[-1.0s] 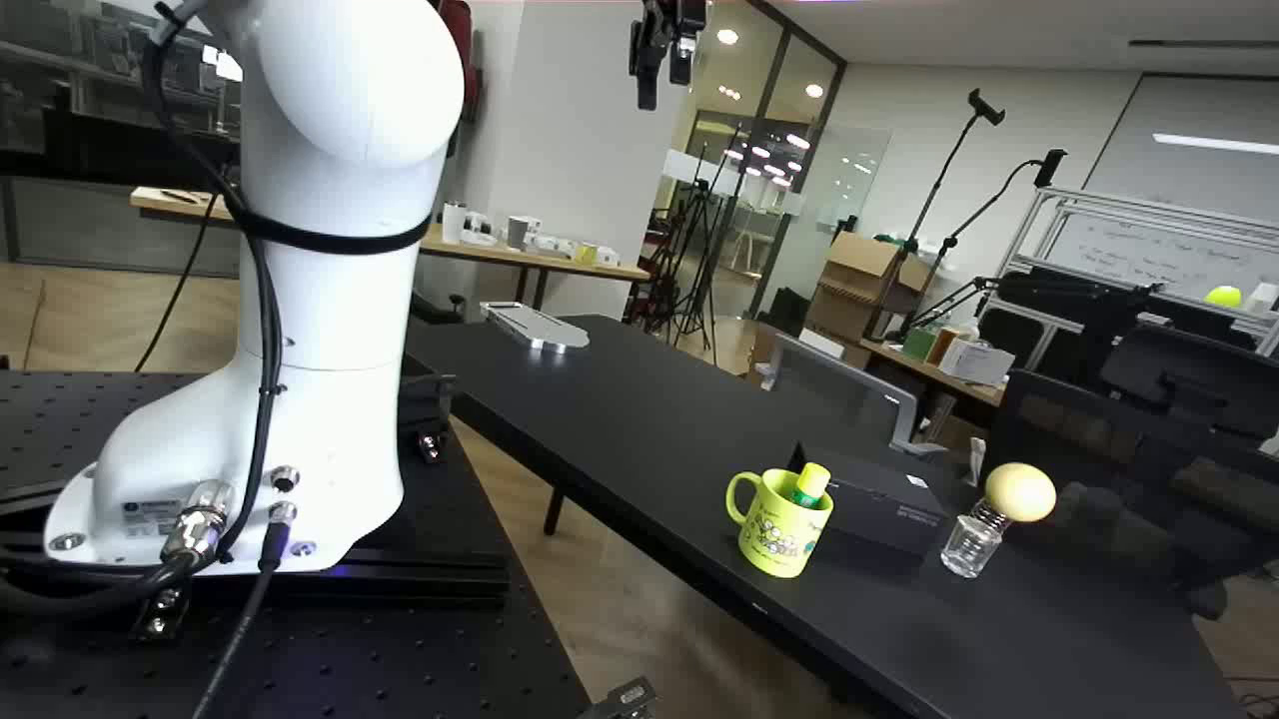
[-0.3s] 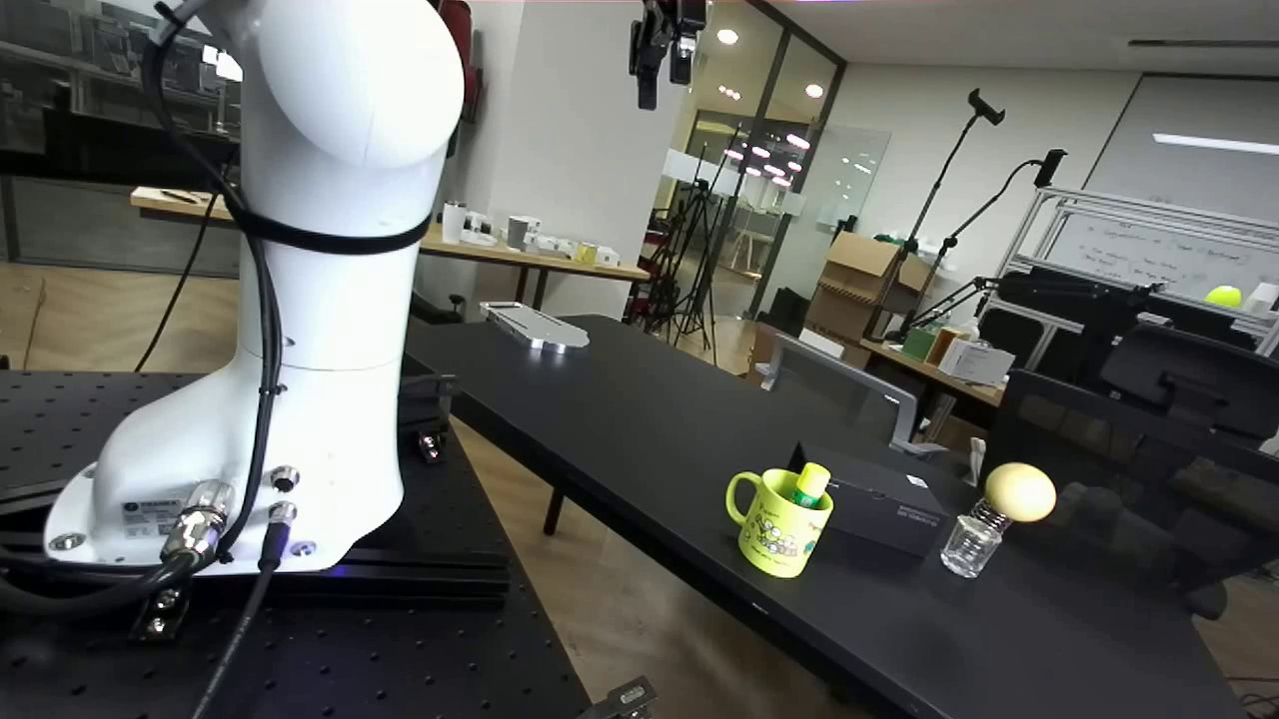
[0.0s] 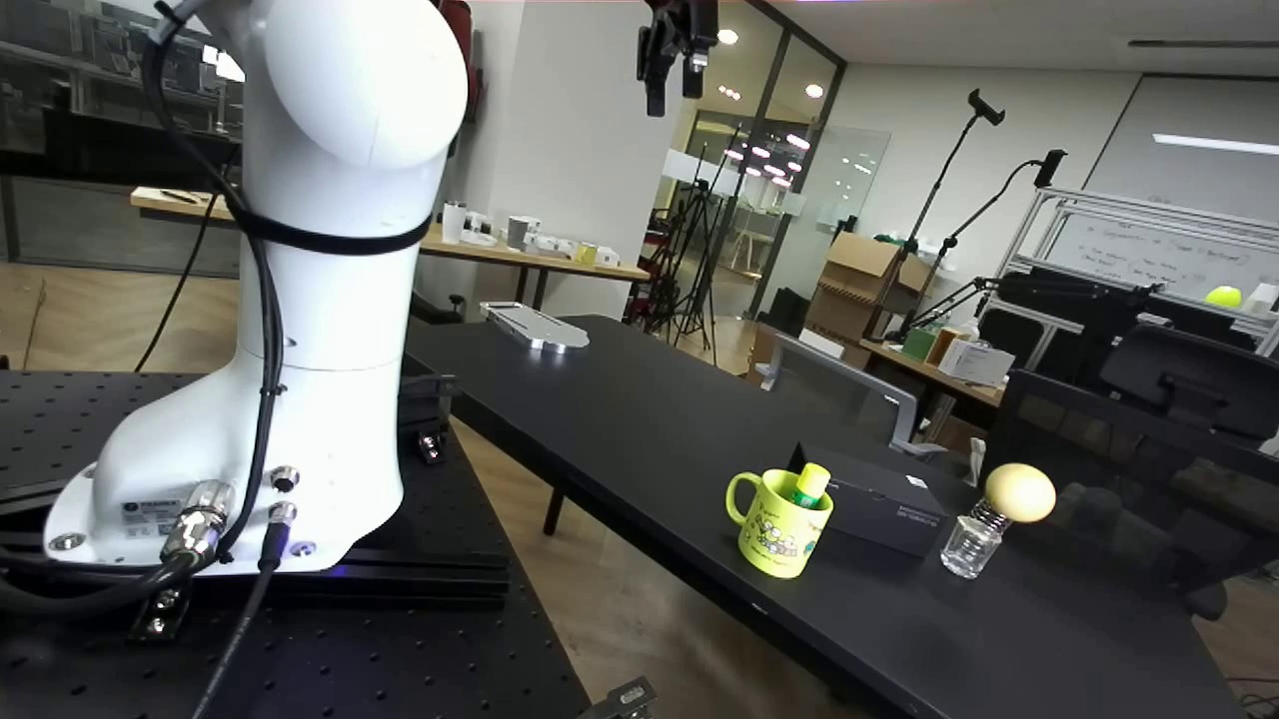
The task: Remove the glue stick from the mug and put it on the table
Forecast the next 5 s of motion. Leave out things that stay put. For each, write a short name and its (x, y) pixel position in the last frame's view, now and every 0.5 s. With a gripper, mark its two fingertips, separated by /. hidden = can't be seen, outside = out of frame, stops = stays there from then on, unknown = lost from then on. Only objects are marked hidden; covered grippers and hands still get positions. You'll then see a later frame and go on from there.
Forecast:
green and yellow glue stick: (801, 511) (801, 511) (801, 511) (801, 511) (801, 511) (801, 511) (801, 511) (801, 511) (801, 511) (812, 501) (836, 471)
black two-finger gripper: (655, 114)/(691, 96) (714, 198)/(759, 204) (745, 316)/(787, 336) (772, 382)/(797, 409) (793, 410)/(812, 436) (805, 420)/(823, 447) (807, 430)/(826, 457) (807, 457)/(830, 481) (806, 467)/(826, 491) (821, 457)/(833, 481) (850, 426)/(862, 450)

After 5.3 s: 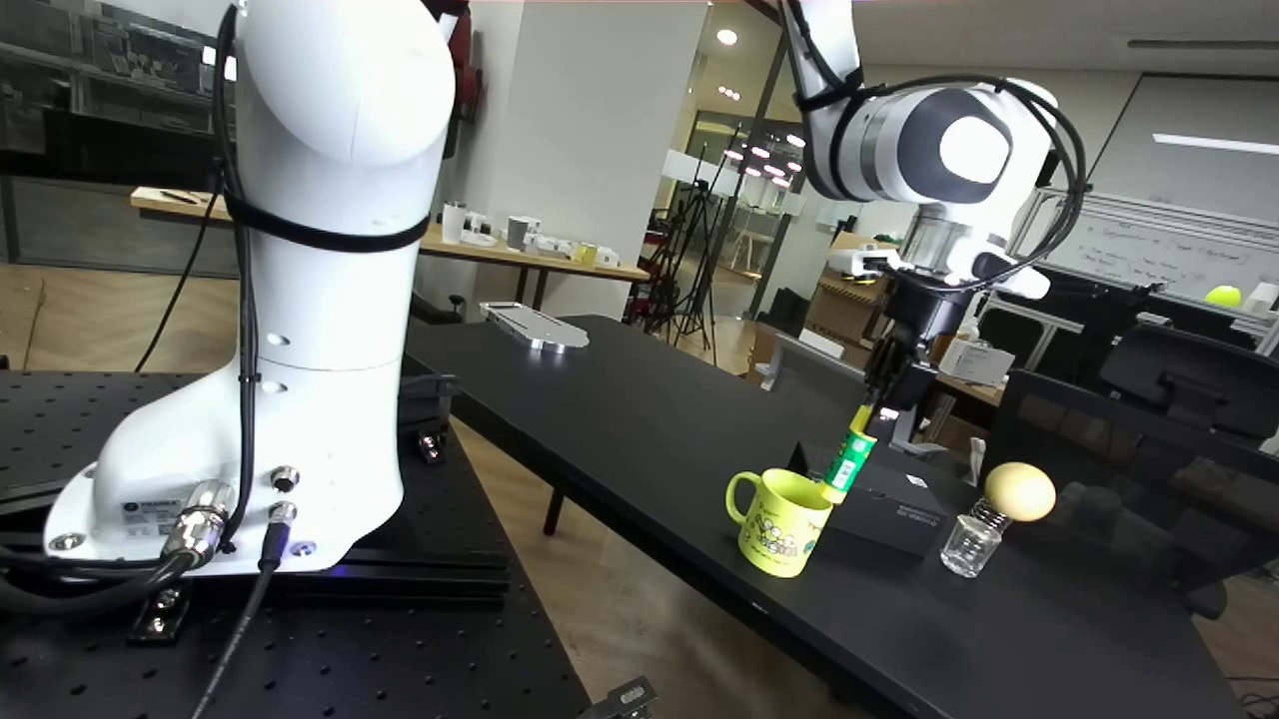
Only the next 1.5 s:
green and yellow glue stick: (849, 455) (898, 457) (902, 511) (903, 568)
black two-finger gripper: (865, 409)/(877, 433) (914, 411)/(926, 435) (918, 465)/(928, 490) (919, 522)/(927, 548)

